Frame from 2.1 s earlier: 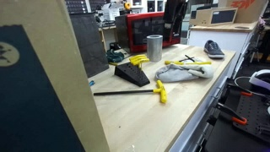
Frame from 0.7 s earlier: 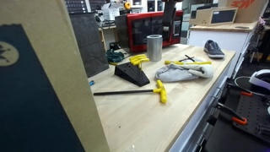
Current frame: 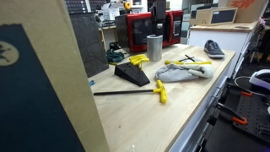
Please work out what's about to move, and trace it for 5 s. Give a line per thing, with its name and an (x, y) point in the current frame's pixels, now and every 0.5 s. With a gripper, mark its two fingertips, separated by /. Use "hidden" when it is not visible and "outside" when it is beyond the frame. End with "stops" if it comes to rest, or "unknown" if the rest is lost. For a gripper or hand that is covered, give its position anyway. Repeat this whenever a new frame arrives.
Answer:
small yellow T-handle hex key: (139, 63) (139, 63) (139, 63) (139, 63) (139, 63) (139, 63) (139, 63) (139, 63) (142, 66) (146, 70) (148, 72)
small yellow T-handle hex key: (137, 61) (137, 61) (137, 61) (137, 61) (137, 61) (137, 61) (137, 61) (137, 62) (135, 69) (132, 77) (131, 82)
gripper: (154, 34)/(158, 36) (145, 35)/(153, 35) (140, 40)/(149, 40) (136, 47)/(145, 47) (134, 53)/(143, 54) (136, 57)/(141, 58) (137, 58)/(139, 59) (137, 58)/(139, 59) (137, 53)/(139, 54) (137, 42)/(138, 42) (138, 40)/(139, 41)

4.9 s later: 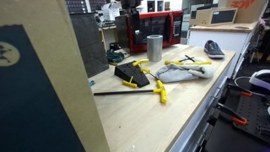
gripper: (137, 40)/(138, 40) (141, 40)/(142, 41) (143, 41)/(142, 42) (143, 44)/(139, 47) (147, 47)/(137, 52) (152, 49)/(140, 53) (152, 49)/(139, 54) (152, 58)/(138, 62) (155, 63)/(142, 68) (153, 67)/(140, 70) (154, 68)/(142, 71)

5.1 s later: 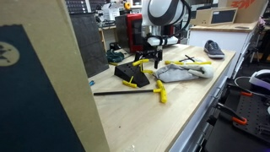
small yellow T-handle hex key: (150, 73) (152, 74) (155, 77) stops
gripper: (155, 68)/(142, 71) (153, 71)/(146, 72) (152, 72)/(152, 72) (157, 70)/(151, 71) (162, 68)/(150, 71) (163, 75)/(158, 79) (163, 70)/(159, 76) (158, 64)/(157, 72) (155, 66)/(154, 74) (156, 71)/(154, 78) (155, 71)/(153, 77)

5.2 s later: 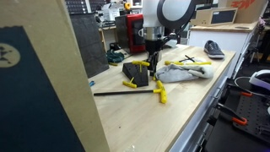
gripper: (154, 72)/(152, 75) (153, 70)/(153, 70) (155, 69)/(153, 72) (159, 71)/(153, 78) (157, 76)/(152, 81) (157, 76)/(152, 80) (154, 69)/(151, 71) (152, 62)/(151, 63) (156, 69)/(151, 73) (160, 72)/(154, 78) (159, 73)/(154, 77)

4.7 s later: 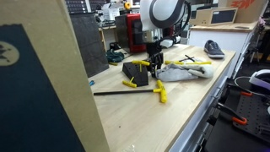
small yellow T-handle hex key: (157, 73) (157, 72) (158, 69) (158, 68) (158, 68) (158, 68) (158, 68) (158, 68) (158, 68) (158, 68) (158, 64)
gripper: (159, 73)/(154, 77) (159, 73)/(154, 77) (159, 68)/(153, 71) (159, 59)/(152, 61) (158, 59)/(149, 61) (161, 61)/(149, 65) (166, 61)/(152, 64) (167, 63)/(152, 63) (166, 65)/(152, 65) (162, 67)/(155, 67) (157, 64)/(154, 64)

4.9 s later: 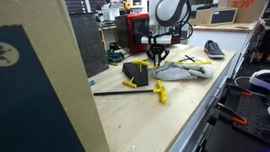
small yellow T-handle hex key: (159, 67) (155, 56) (151, 43) (158, 51) (166, 59) (177, 57) (187, 57) (182, 59) (180, 61) stops
gripper: (159, 66)/(155, 66) (154, 55)/(150, 54) (149, 41)/(146, 40) (146, 49)/(143, 48) (161, 59)/(158, 59) (179, 59)/(177, 60) (184, 57)/(184, 58) (178, 57)/(179, 59) (176, 58)/(179, 63) (171, 48)/(169, 53) (160, 50)/(149, 55)

